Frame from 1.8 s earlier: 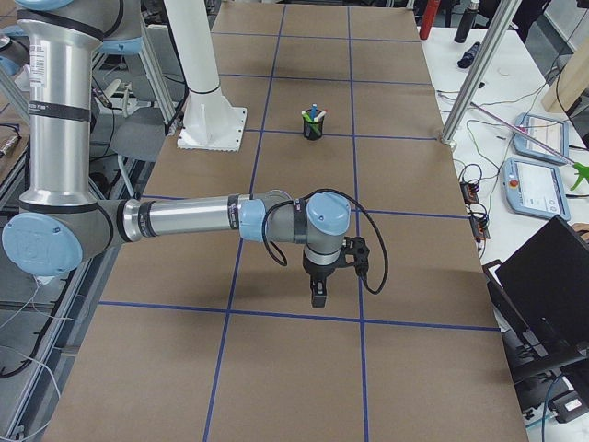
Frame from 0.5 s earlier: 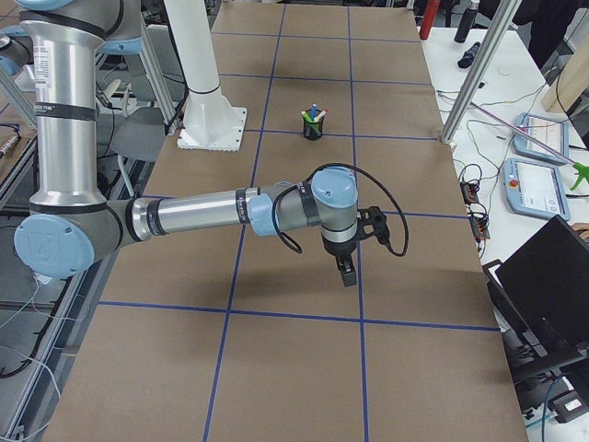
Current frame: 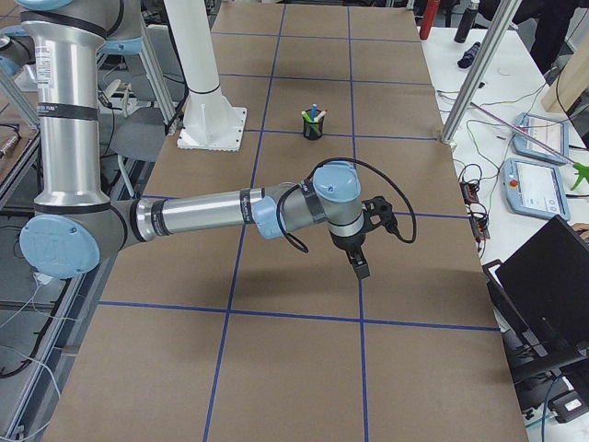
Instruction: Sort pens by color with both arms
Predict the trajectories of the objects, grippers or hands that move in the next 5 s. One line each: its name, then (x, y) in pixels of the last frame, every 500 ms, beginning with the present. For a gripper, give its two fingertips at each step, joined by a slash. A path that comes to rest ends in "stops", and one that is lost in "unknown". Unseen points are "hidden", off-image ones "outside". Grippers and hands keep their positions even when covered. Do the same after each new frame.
robot's left gripper: outside outside outside/(349, 1) (359, 18)/(348, 24) (352, 49)/(341, 58) (351, 77)/(342, 87) (335, 90)/(328, 101) (322, 100)/(317, 108) (320, 101)/(315, 109) (318, 103)/(313, 110) (315, 105)/(311, 111)
robot's right gripper: (351, 244)/(365, 272) (359, 231)/(374, 258) (357, 226)/(372, 251) stops

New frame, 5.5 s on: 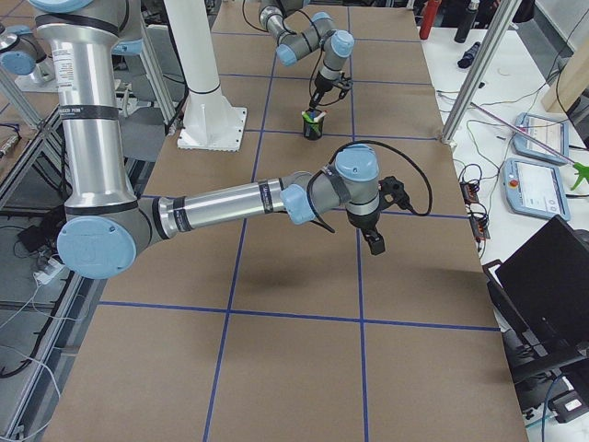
blue highlighter pen: (313, 119) (313, 118) (312, 117) (313, 113) (316, 102) (320, 90) (331, 92) (350, 106) (369, 120) (381, 131) (385, 140)
robot's left gripper: (314, 105)/(311, 111) (314, 106)/(311, 110) (313, 106)/(311, 109) (312, 101)/(310, 103) (313, 88)/(311, 91) (314, 73)/(313, 76) (329, 70)/(328, 72) (354, 84)/(355, 86) (366, 107)/(367, 109) (371, 126)/(372, 128) (375, 133)/(376, 136)

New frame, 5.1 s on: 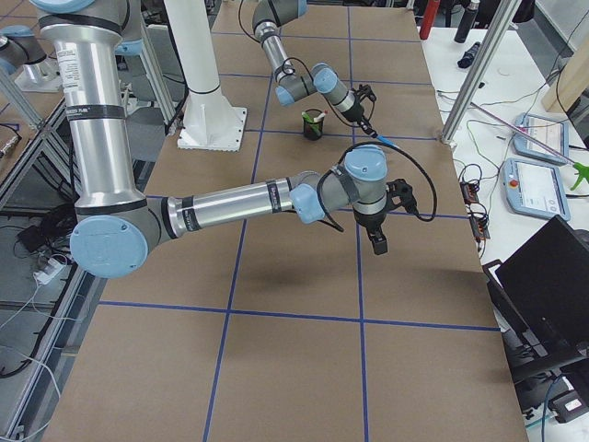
blue highlighter pen: (386, 141) (383, 146) (380, 150) hidden hidden hidden hidden (375, 160) stops
robot's left gripper: (374, 134)/(376, 137) (374, 140)/(375, 142) (370, 144)/(371, 146) (366, 143)/(370, 149) (365, 135)/(369, 147) (361, 110)/(363, 123) (356, 71)/(354, 84) (357, 40)/(351, 52) (361, 23)/(352, 34) (358, 9)/(349, 19) (356, 6)/(346, 16)
robot's right gripper: (366, 225)/(378, 251) (366, 224)/(377, 251) (366, 225)/(377, 251) (367, 225)/(378, 251) (374, 214)/(385, 240) (380, 189)/(389, 215) (380, 150)/(384, 175) (367, 112)/(368, 133) (359, 83)/(360, 100) (349, 74)/(352, 88) (339, 80)/(342, 93)

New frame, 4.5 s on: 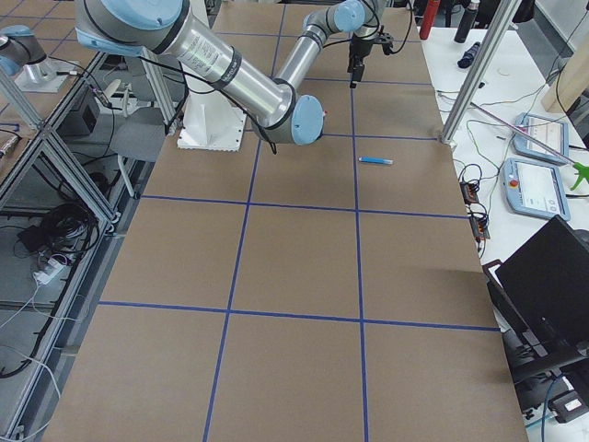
white marker with red cap: hidden hidden (316, 122) (316, 122) (316, 122) (315, 122) (316, 116) (317, 109) (318, 102) (338, 99) (360, 103)
robot's right gripper: (348, 74)/(351, 88) (338, 81)/(341, 94) (330, 96)/(333, 108) (328, 108)/(330, 116) (324, 110)/(327, 117) (323, 109)/(325, 115) (323, 111)/(323, 114) (322, 107)/(323, 110) (325, 89)/(326, 92) (346, 81)/(346, 84) (367, 87)/(367, 90)

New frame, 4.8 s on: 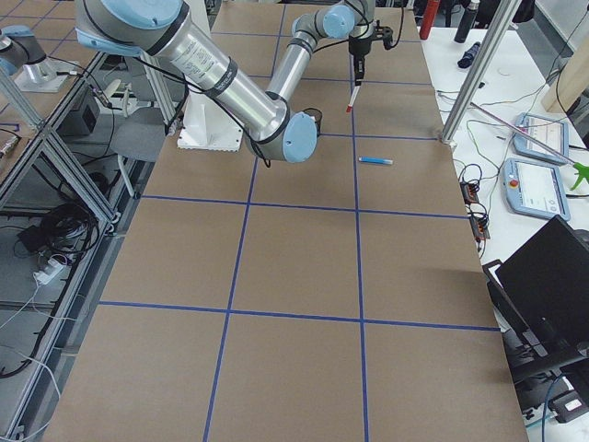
white marker with red cap: (353, 98) (370, 111) (385, 123) (384, 127) (384, 131) (384, 132) (379, 137) (374, 142) stops
robot's left gripper: (362, 3)/(353, 13) (364, 4)/(354, 15) (368, 10)/(358, 20) (371, 14)/(362, 24) (372, 14)/(363, 24) (372, 13)/(363, 23) (372, 13)/(363, 23) (372, 13)/(363, 23) (372, 13)/(366, 22) (370, 25)/(364, 34) (365, 35)/(360, 44)
robot's right gripper: (359, 84)/(359, 86) (376, 100)/(377, 103) (383, 112)/(383, 115) (387, 121)/(386, 123) (377, 121)/(377, 123) (377, 121)/(377, 123) (378, 122)/(377, 128) (379, 115)/(378, 126) (390, 110)/(392, 123) (398, 103)/(403, 118) (392, 113)/(401, 129)

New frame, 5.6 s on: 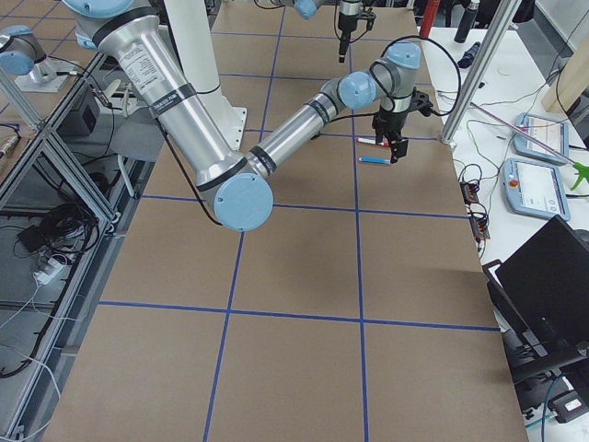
robot's left gripper: (343, 54)/(340, 64) (323, 71)/(320, 82) (315, 85)/(314, 98) (313, 95)/(314, 111) (311, 101)/(311, 117) (307, 105)/(307, 119) (306, 110)/(305, 118) (305, 111)/(304, 119) (303, 112)/(302, 119) (302, 114)/(302, 117) (301, 111)/(301, 114)
robot's right gripper: (378, 147)/(392, 165) (371, 166)/(387, 185) stops

